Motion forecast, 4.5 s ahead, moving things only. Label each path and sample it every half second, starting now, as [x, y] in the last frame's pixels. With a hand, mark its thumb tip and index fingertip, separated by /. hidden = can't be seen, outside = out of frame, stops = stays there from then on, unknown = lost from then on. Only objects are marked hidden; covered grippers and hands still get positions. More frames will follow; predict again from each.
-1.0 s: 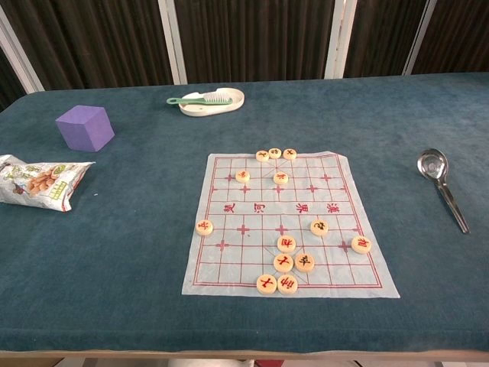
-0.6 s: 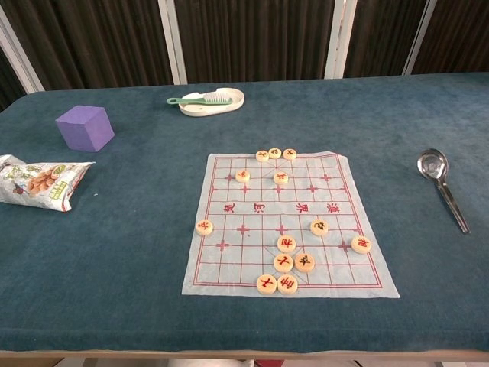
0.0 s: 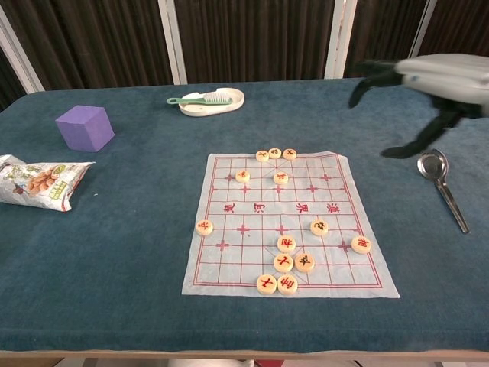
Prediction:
round wooden xiangqi piece with red character: [242, 177] [242, 177] [242, 177] [242, 176] [244, 175] [250, 173] [265, 192] [267, 197] stops
silver and black robot hand: [382, 154]/[351, 106] [276, 167]/[265, 146] [250, 180]/[242, 162] [243, 181]/[237, 169] [244, 180]/[240, 169] [249, 179]/[245, 167] [266, 200]/[259, 187] [268, 203]/[256, 187] [306, 190]/[278, 148] [353, 176]/[312, 109]

